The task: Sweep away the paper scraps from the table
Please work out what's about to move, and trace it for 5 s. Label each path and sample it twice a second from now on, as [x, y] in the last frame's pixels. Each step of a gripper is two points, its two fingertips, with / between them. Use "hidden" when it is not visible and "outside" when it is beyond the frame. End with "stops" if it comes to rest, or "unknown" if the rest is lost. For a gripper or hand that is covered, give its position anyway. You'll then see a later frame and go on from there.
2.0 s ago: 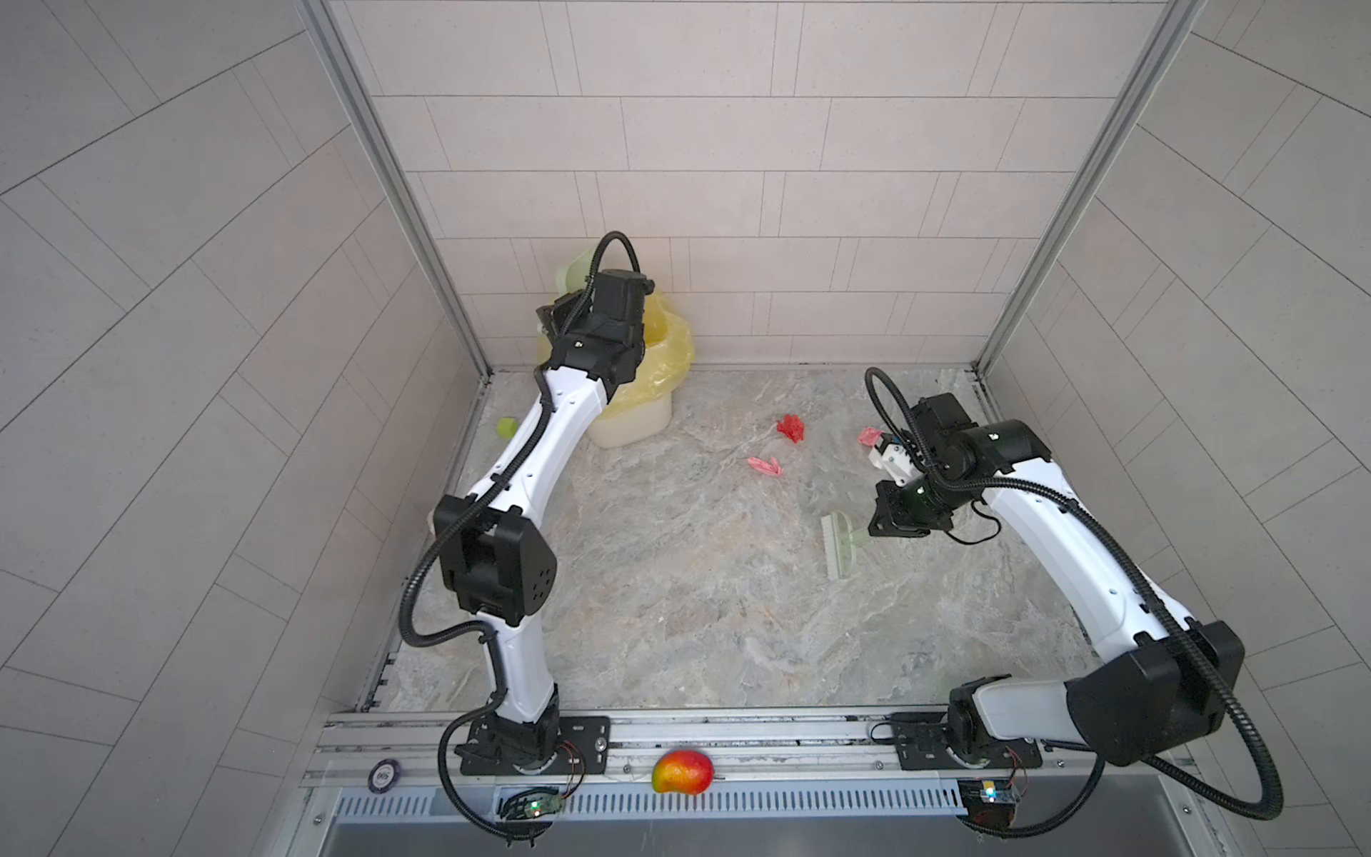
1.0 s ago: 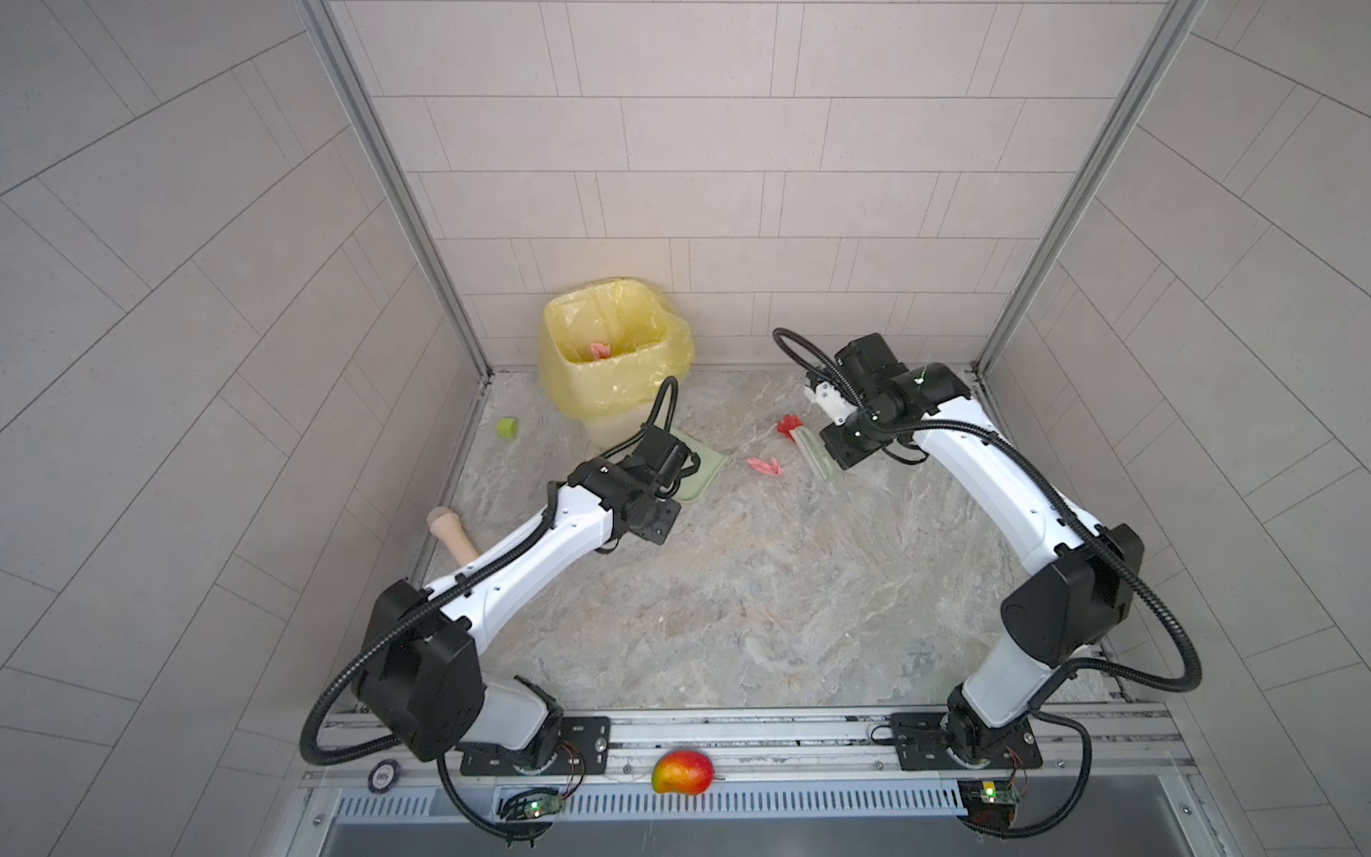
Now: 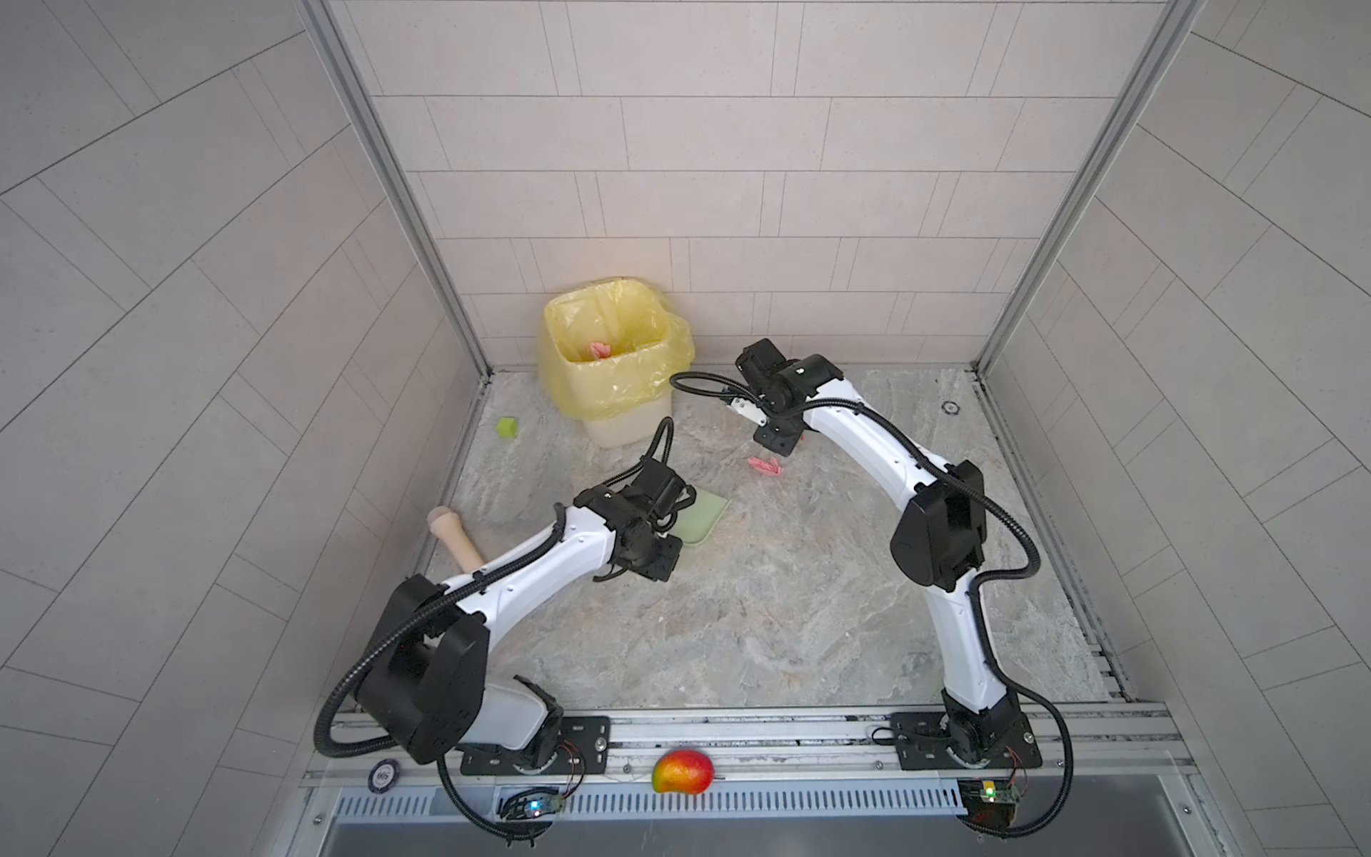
green dustpan: [692, 518] [692, 522] [698, 541] [719, 561] [730, 550] [730, 548] [730, 548] [730, 548] [730, 547] [730, 534] [710, 489]
green hand brush: [771, 439] [764, 456] [767, 476] [793, 460] [781, 468] [769, 473] [760, 484] [748, 499] [760, 505] [793, 491] [814, 506]
elongated pink paper scrap: [765, 465] [763, 472] [754, 501] [756, 508] [756, 508] [756, 508] [754, 514] [740, 536] [732, 549] [734, 536] [711, 492]
left gripper: [664, 533]/[673, 540] [665, 537]/[673, 543] [670, 555]/[678, 562] [688, 569]/[695, 578] [698, 559]/[705, 567] [698, 557]/[705, 566] [698, 557]/[705, 566] [698, 557]/[705, 566] [698, 555]/[705, 564] [698, 545]/[704, 554] [676, 507]/[683, 515]
right gripper: [771, 435]/[780, 441] [763, 449]/[772, 455] [765, 464]/[774, 469] [790, 447]/[799, 453] [778, 452]/[786, 459] [767, 456]/[776, 462] [758, 465]/[766, 471] [748, 478]/[757, 484] [763, 484]/[771, 489] [798, 475]/[805, 482] [827, 491]/[831, 500]

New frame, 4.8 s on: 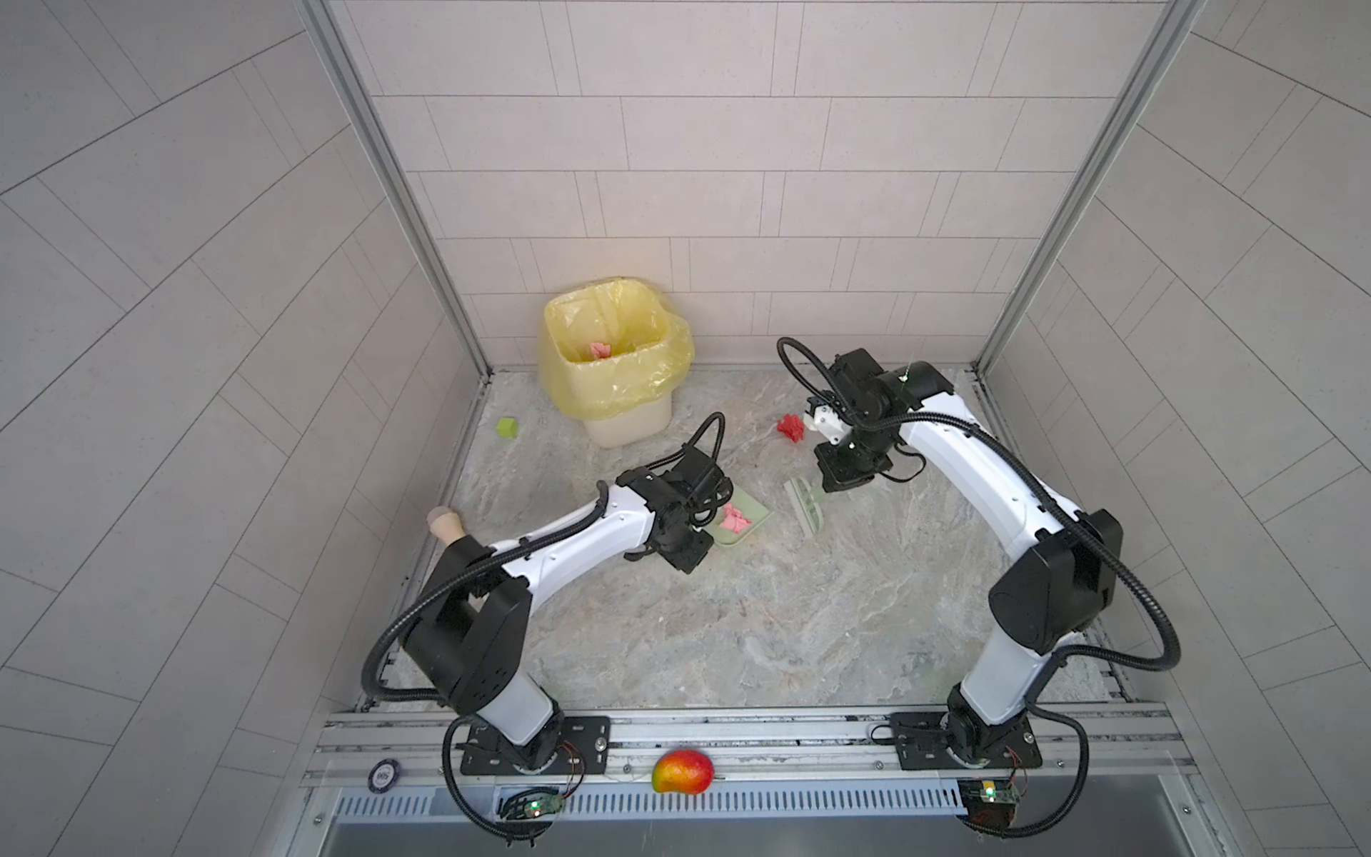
green dustpan: [730, 516] [678, 448] [618, 387] [557, 342] [548, 316] [555, 302] [571, 295] [583, 297] [583, 298] [644, 356] [698, 435]
green hand brush: [812, 499] [816, 515] [819, 526] [822, 528] [828, 531] [829, 530] [829, 529] [829, 527] [829, 527] [843, 480] [850, 435]
elongated pink paper scrap: [733, 518] [679, 452] [618, 395] [561, 362] hidden hidden hidden hidden hidden hidden hidden
left gripper: [696, 531]/[703, 540] [647, 471]/[654, 478] [590, 415]/[598, 421] [537, 370]/[545, 375] [543, 347]/[551, 352] [549, 333]/[558, 337] [559, 323]/[568, 327] [568, 321]/[577, 326] [568, 321]/[576, 326] [627, 378]/[636, 384] [675, 456]/[683, 463]
right gripper: [823, 484]/[827, 493] [833, 502]/[836, 510] [842, 513]/[844, 522] [847, 517]/[850, 525] [853, 518]/[856, 527] [855, 515]/[857, 524] [856, 514]/[859, 523] [857, 512]/[859, 521] [857, 512]/[859, 521] [863, 470]/[865, 479] [863, 428]/[868, 437]

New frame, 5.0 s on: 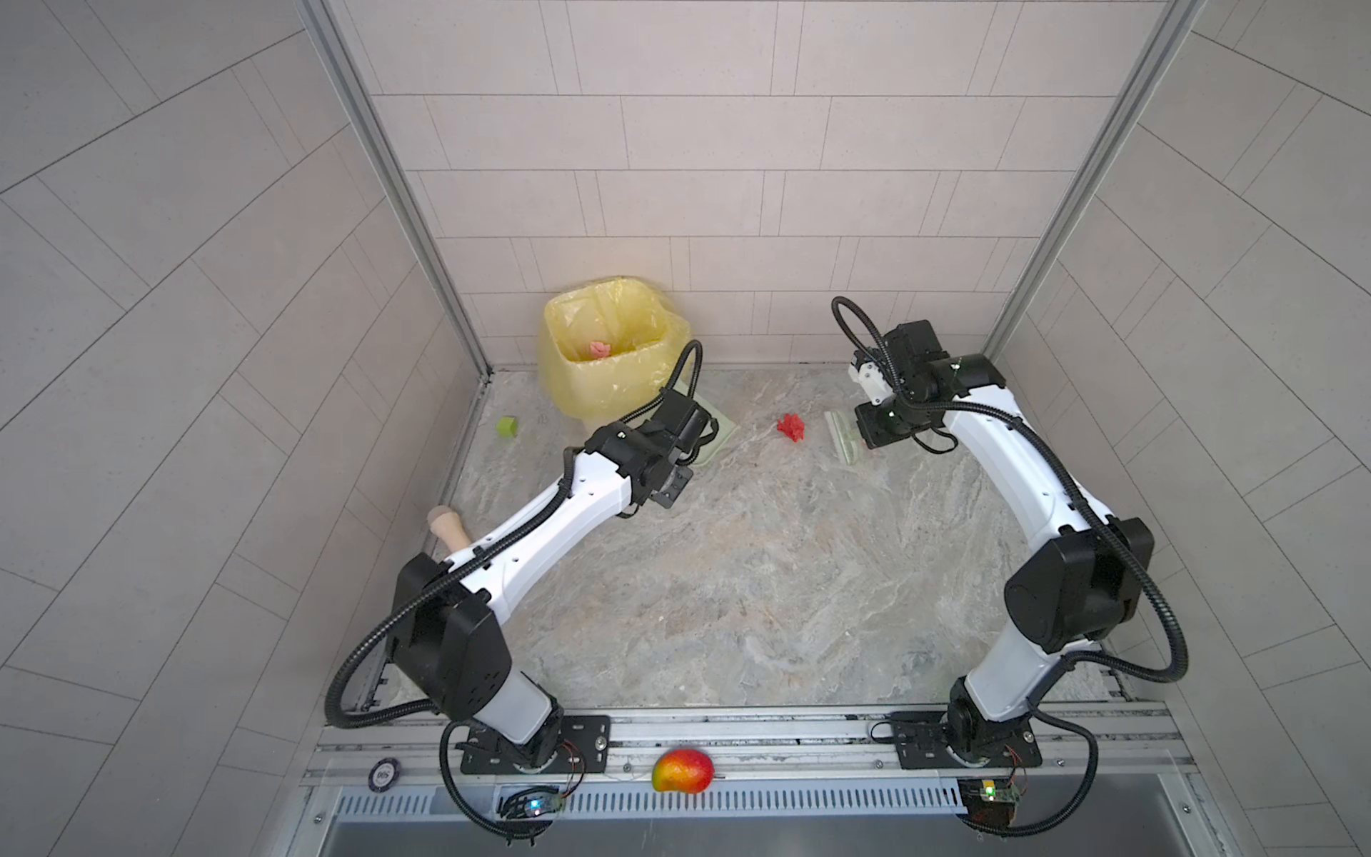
green dustpan: [698, 435] [702, 466] [706, 486] [703, 502] [706, 516] [713, 538] [717, 550] stops
green hand brush: [850, 435] [812, 419] [783, 421] [771, 443] [767, 468] [775, 466] [769, 470] [769, 473] [768, 479] [751, 498] [753, 500]
red paper scrap: [791, 428] [791, 428] [791, 431] [780, 452] [764, 487] [760, 495] [755, 499] [751, 504] [750, 506] [736, 530] [724, 549]
left gripper: [675, 456]/[683, 463] [675, 487]/[683, 494] [676, 507]/[685, 513] [673, 521]/[682, 528] [676, 533]/[685, 540] [683, 551]/[690, 559] stops
right gripper: [863, 428]/[868, 437] [818, 414]/[825, 421] [782, 416]/[790, 423] [767, 437]/[776, 444] [765, 458]/[773, 465] [772, 454]/[781, 461] [766, 456]/[775, 463] [767, 457]/[775, 463] [766, 461]/[775, 467] [751, 480]/[760, 487] [758, 483]/[767, 489]

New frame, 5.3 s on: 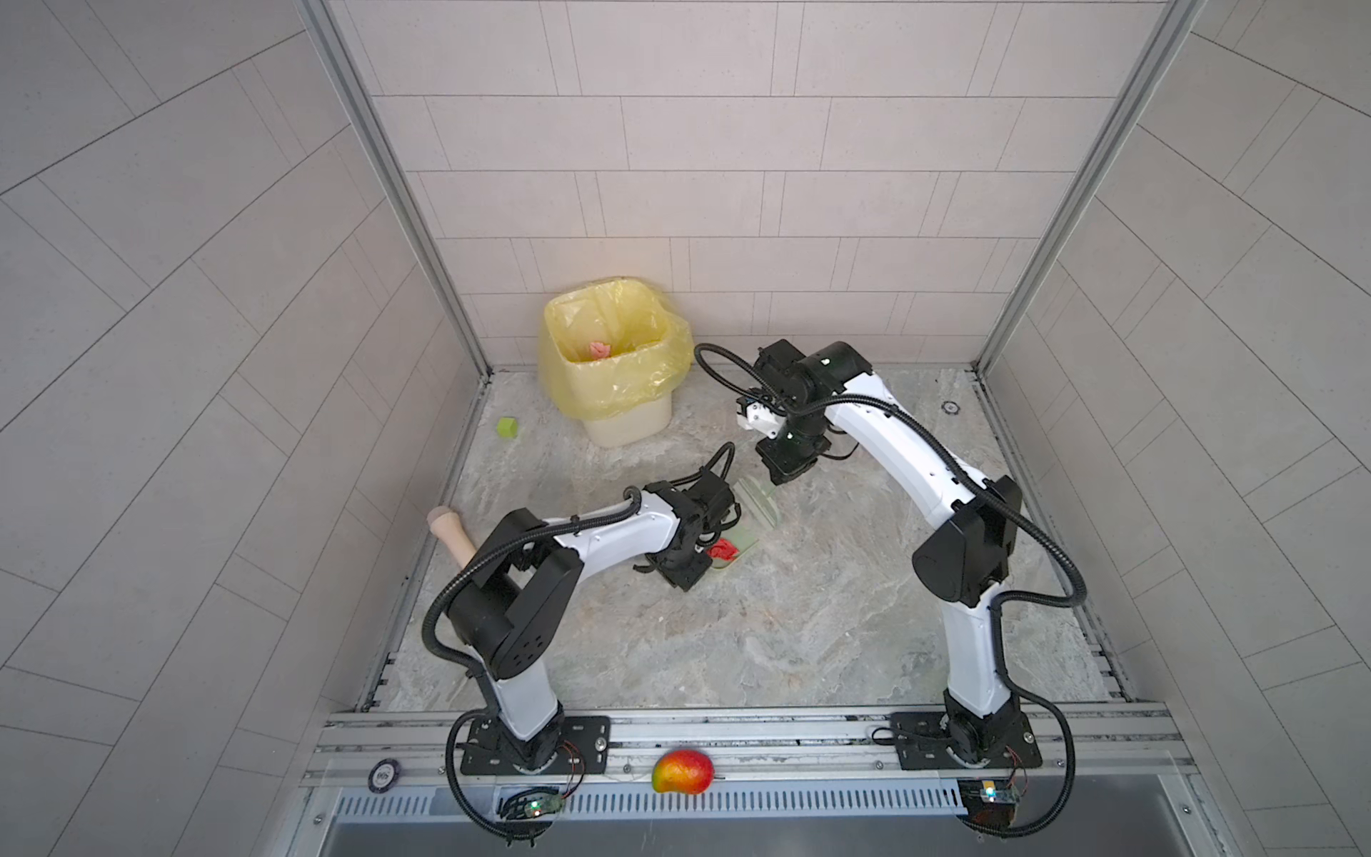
green dustpan: [720, 546] [721, 501] [689, 450] [626, 393] [563, 336] [546, 312] [557, 304] [573, 303] [584, 299] [587, 287] [651, 334]
green hand brush: [763, 493] [801, 507] [817, 514] [814, 513] [812, 512] [805, 511] [803, 512] [801, 512] [801, 512] [829, 489] [877, 439]
red paper scrap: [722, 551] [722, 510] [689, 459] [626, 399] [563, 339] hidden hidden hidden hidden hidden hidden
left gripper: [690, 555]/[696, 563] [690, 518]/[698, 527] [660, 473]/[668, 480] [603, 418]/[612, 424] [546, 364]/[555, 369] [541, 343]/[550, 347] [548, 334]/[556, 338] [558, 329]/[566, 333] [566, 324]/[574, 328] [571, 314]/[580, 319] [633, 361]/[641, 367]
right gripper: [771, 476]/[780, 482] [816, 493]/[822, 501] [838, 500]/[842, 509] [839, 499]/[842, 507] [840, 497]/[842, 506] [833, 493]/[835, 502] [830, 495]/[833, 503] [829, 495]/[831, 503] [830, 495]/[832, 503] [852, 477]/[855, 485] [886, 433]/[891, 441]

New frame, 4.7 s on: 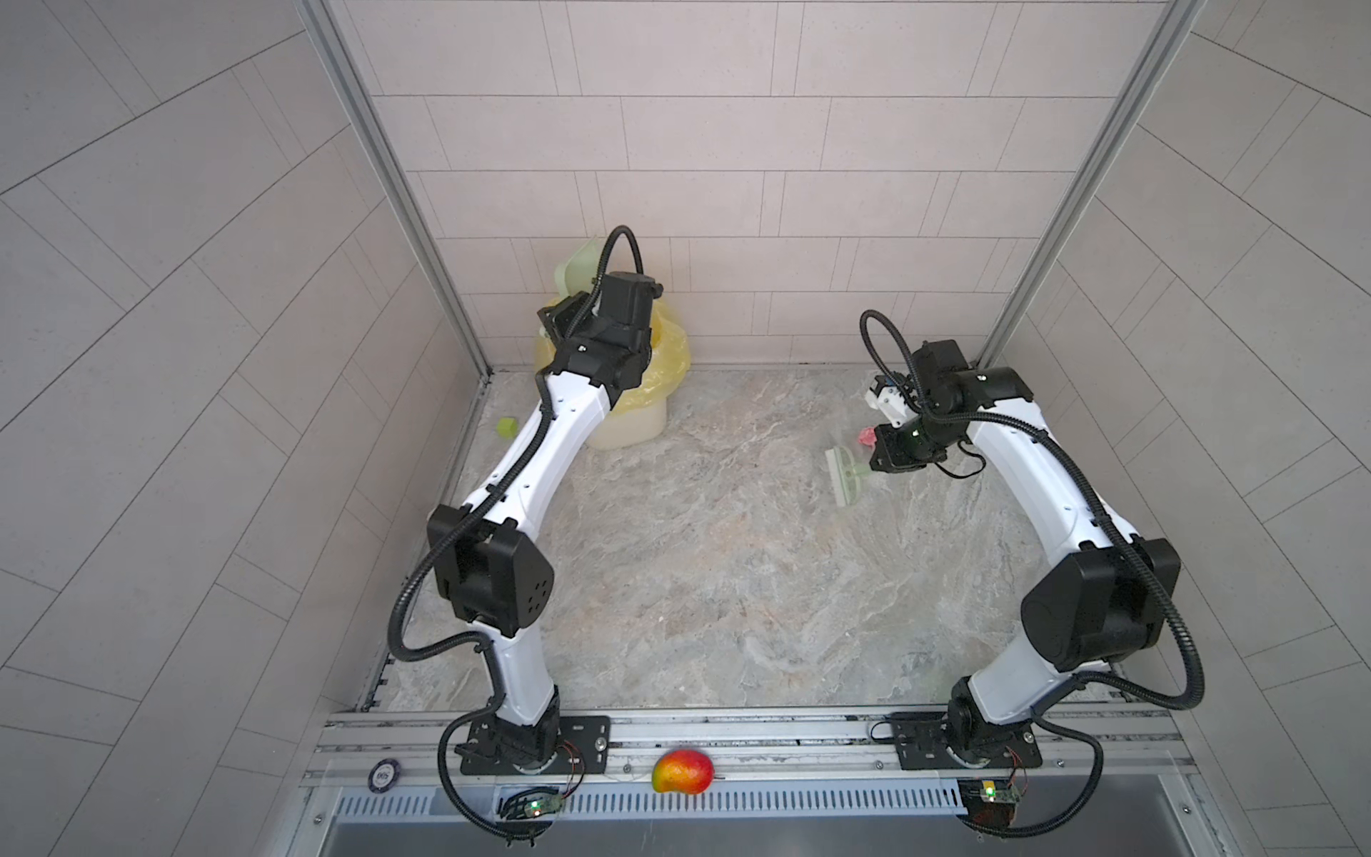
green dustpan: [585, 276] [710, 385] [760, 467] [765, 503] [761, 521] [756, 529] [750, 533] [750, 529] [763, 533] [773, 521] [771, 521]
green hand brush: [853, 469] [899, 412] [910, 406] [907, 417] [891, 423] [872, 414] [844, 414] [825, 443] [827, 439] [829, 463] [818, 471]
round pink paper scrap: [872, 439] [872, 439] [872, 439] [872, 439] [872, 439] [849, 444] [831, 448] [827, 471] [810, 495] stops
left gripper: [572, 306]/[580, 311] [686, 410]/[695, 416] [730, 482]/[736, 490] [733, 512]/[740, 521] [731, 527]/[737, 535] [727, 534]/[733, 543] [722, 538]/[728, 546] [724, 533]/[730, 542] [735, 538]/[741, 546] [745, 523]/[752, 531] [743, 523]/[750, 531]
right gripper: [870, 461]/[874, 469] [900, 409]/[906, 416] [908, 402]/[914, 408] [907, 413]/[913, 420] [891, 417]/[897, 424] [872, 409]/[879, 416] [844, 407]/[850, 414] [823, 435]/[831, 441] [825, 428]/[833, 435] [825, 446]/[833, 452] [816, 454]/[825, 461]

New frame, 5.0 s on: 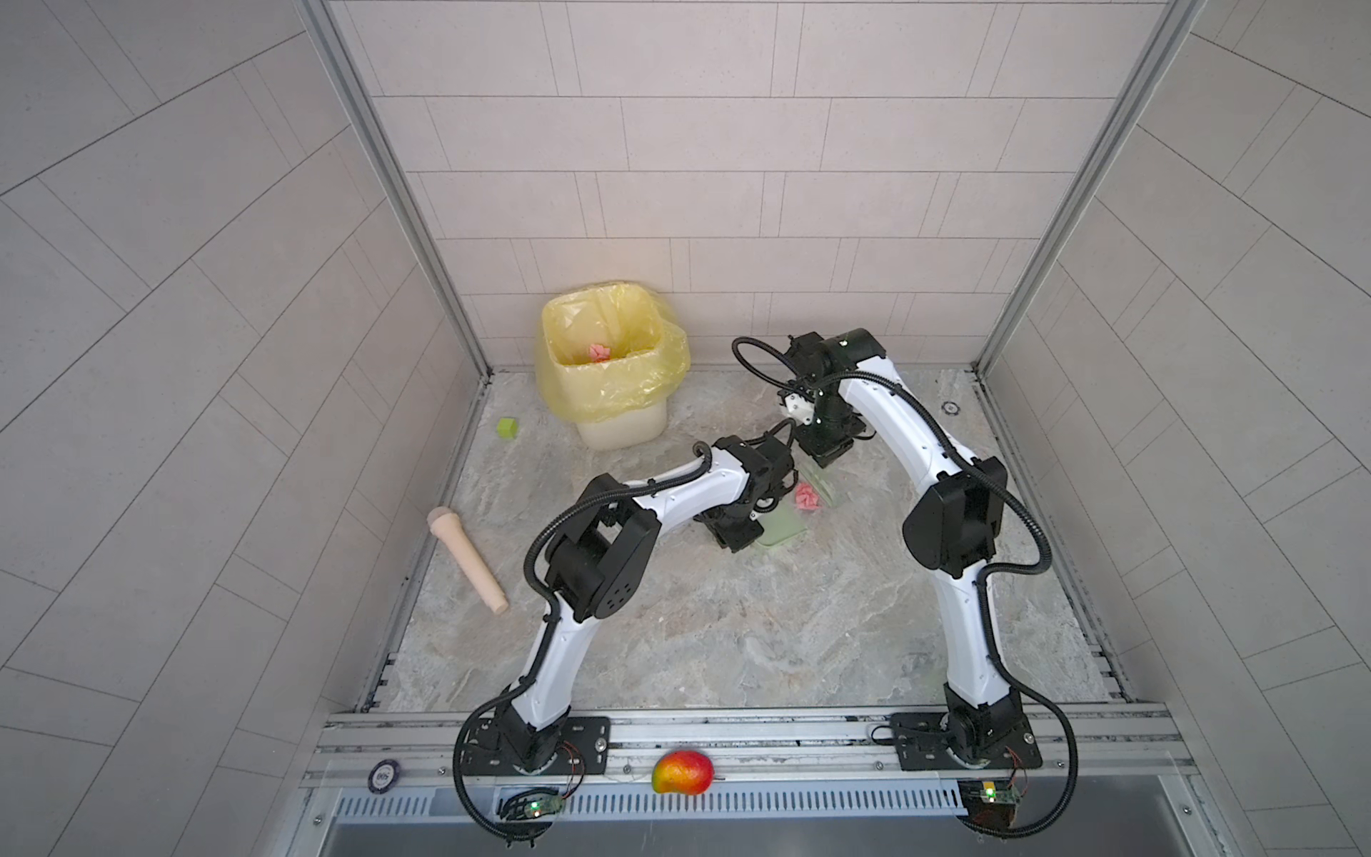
green dustpan: [771, 521] [771, 521] [770, 503] [758, 478] [705, 423] [637, 375] [564, 339] [547, 309] [554, 286] [583, 280] [612, 274]
green hand brush: [818, 471] [793, 501] [816, 488] [833, 482] [818, 502] [811, 514] [814, 514] [815, 514] [817, 513] [822, 510] [826, 506]
round pink paper scrap: [805, 499] [767, 531] [766, 511] [754, 484] [699, 432] [632, 385] [566, 350] hidden hidden hidden hidden
left gripper: [743, 523]/[750, 531] [743, 523]/[750, 531] [740, 510]/[746, 518] [727, 489]/[733, 498] [675, 441]/[683, 448] [611, 398]/[619, 404] [546, 366]/[555, 372] [538, 340]/[547, 344] [549, 318]/[558, 322] [574, 311]/[582, 315] [598, 304]/[607, 308]
right gripper: [816, 454]/[825, 461] [797, 473]/[805, 480] [826, 468]/[833, 475] [847, 468]/[853, 476] [840, 491]/[843, 500] [838, 506]/[840, 514] [843, 505]/[845, 513] [845, 503]/[847, 512] [847, 503]/[849, 511] stops

